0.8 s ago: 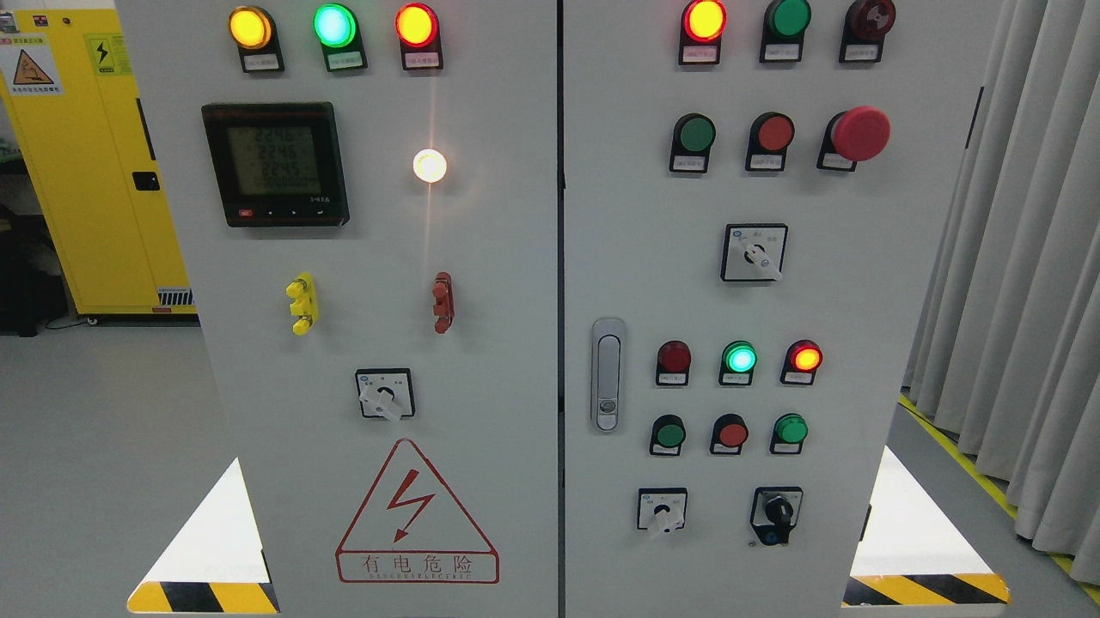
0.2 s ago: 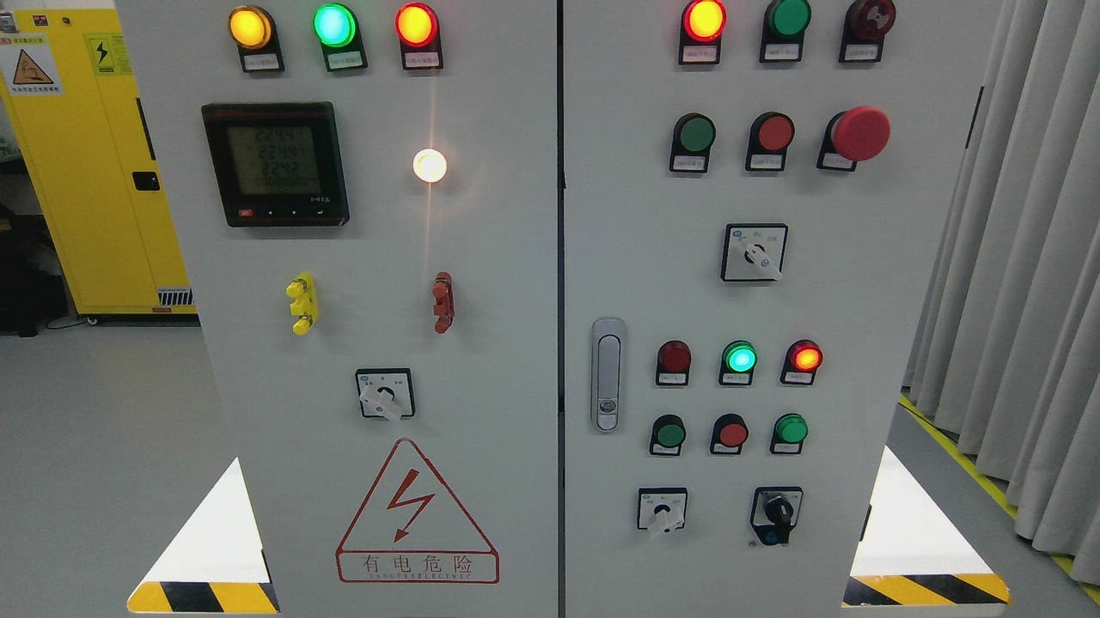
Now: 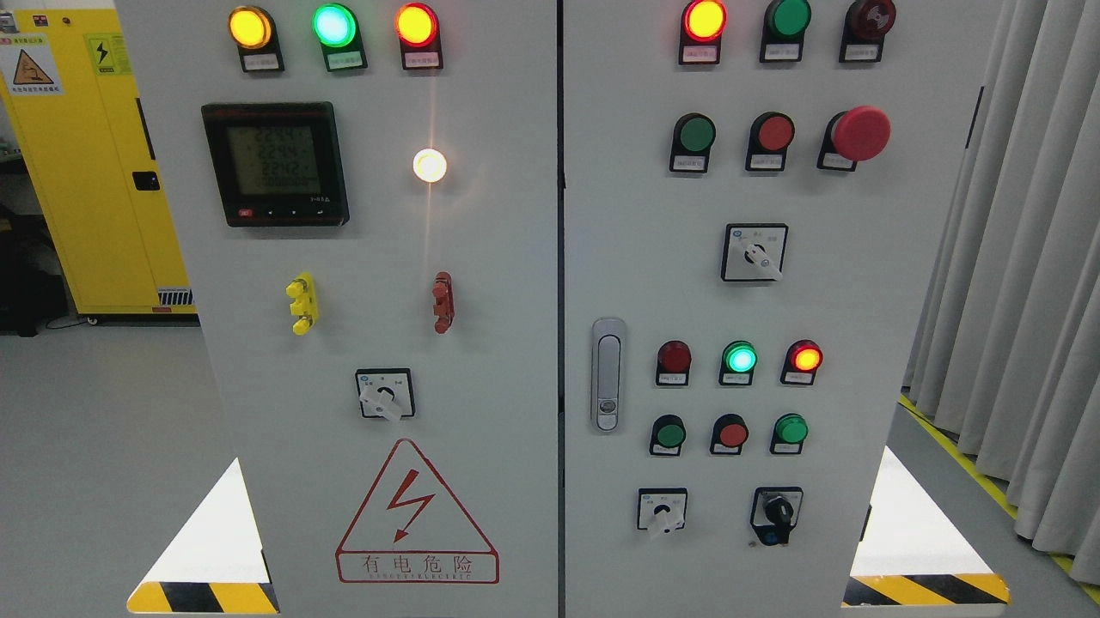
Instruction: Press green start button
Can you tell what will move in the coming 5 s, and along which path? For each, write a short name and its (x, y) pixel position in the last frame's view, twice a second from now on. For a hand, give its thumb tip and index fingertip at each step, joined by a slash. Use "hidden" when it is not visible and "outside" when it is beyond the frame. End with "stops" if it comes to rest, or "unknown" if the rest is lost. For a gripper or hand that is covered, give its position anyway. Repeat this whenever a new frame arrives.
right robot hand: outside outside outside outside outside outside outside (710, 611)/(698, 527) (704, 574)/(692, 473) (696, 548)/(686, 441) (690, 548)/(681, 442)

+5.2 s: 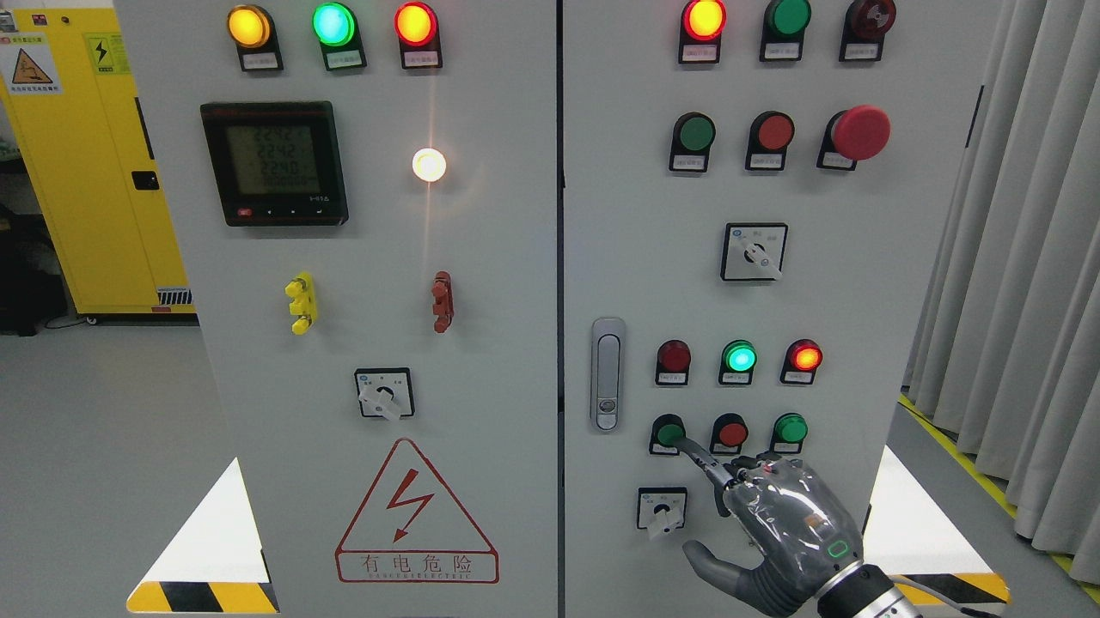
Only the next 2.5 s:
right robot hand: (687, 548)/(679, 443) (684, 542)/(677, 439) (684, 546)/(679, 441) (677, 561)/(684, 448) (696, 597)/(708, 481) (705, 601)/(712, 474)

